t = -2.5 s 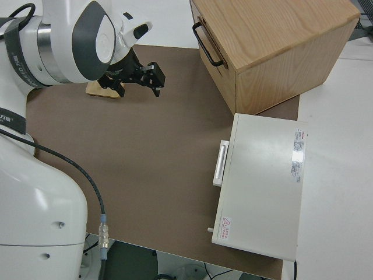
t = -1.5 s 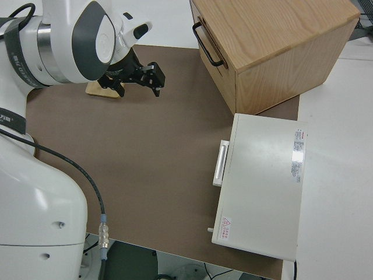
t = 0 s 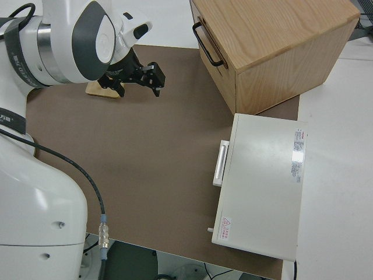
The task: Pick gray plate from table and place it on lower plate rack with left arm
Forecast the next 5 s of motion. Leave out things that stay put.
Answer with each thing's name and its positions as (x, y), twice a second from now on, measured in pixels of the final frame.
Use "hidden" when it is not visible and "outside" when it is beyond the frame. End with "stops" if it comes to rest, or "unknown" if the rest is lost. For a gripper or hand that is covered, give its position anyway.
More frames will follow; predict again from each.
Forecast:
gray plate: (10, 149) (10, 149) (10, 149) (18, 146) (15, 146) (12, 147) hidden hidden hidden hidden hidden

